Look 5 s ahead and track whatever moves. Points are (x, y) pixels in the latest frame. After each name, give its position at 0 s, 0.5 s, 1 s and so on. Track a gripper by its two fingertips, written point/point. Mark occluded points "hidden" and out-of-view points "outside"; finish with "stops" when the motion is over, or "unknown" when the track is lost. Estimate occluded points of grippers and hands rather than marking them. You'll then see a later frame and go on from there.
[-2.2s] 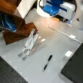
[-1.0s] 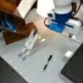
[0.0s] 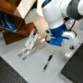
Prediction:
gripper: (61, 46)/(72, 49) (62, 49)/(71, 51) (63, 52)/(72, 52) (63, 54)/(72, 53) (64, 55)/(71, 52) (64, 54)/(70, 51) (65, 53)/(68, 52) (67, 53)/(67, 53) (67, 53)/(67, 53) (65, 54)/(69, 52) (64, 57)/(70, 53)

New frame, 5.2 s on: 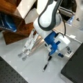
black box lid with white tab: (76, 67) (76, 67) (76, 67) (76, 67) (76, 67) (76, 67) (77, 66) (78, 65) (81, 68) (82, 70) hidden
gripper: (64, 57)/(71, 54) (65, 57)/(71, 54) (65, 57)/(71, 54) (68, 56)/(70, 55) (69, 56)/(69, 56) (69, 56)/(70, 55) (71, 54)/(72, 53) (74, 52)/(75, 52) outside outside outside

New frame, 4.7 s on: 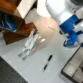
gripper: outside outside outside outside outside outside outside outside outside outside (79, 32)/outside

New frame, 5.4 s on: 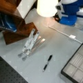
gripper: (73, 26)/outside (73, 21)/outside (78, 16)/outside (79, 15)/outside (81, 17)/outside (82, 20)/(82, 20) (79, 21)/(79, 21) (79, 21)/(79, 21) (77, 27)/(78, 27) (77, 28)/(77, 28) (77, 31)/(77, 31)

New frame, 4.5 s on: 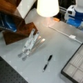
gripper: (77, 28)/(77, 28) (77, 31)/(77, 31) (76, 32)/(76, 33) (75, 33)/(76, 33) (75, 35)/(75, 35) (75, 36)/(75, 36) (77, 37)/(77, 37) (79, 39)/(79, 39) (79, 36)/(79, 36) (80, 30)/(80, 30) (80, 33)/(80, 33)

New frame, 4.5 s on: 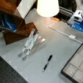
gripper: (80, 30)/(80, 30) (80, 33)/(80, 33) (74, 33)/(74, 33) (73, 34)/(73, 34) (75, 36)/(75, 36) (75, 38)/(75, 38) (75, 38)/(75, 38) (75, 38)/(75, 38) (75, 34)/(75, 34) (75, 32)/(75, 32) (75, 29)/(75, 29)

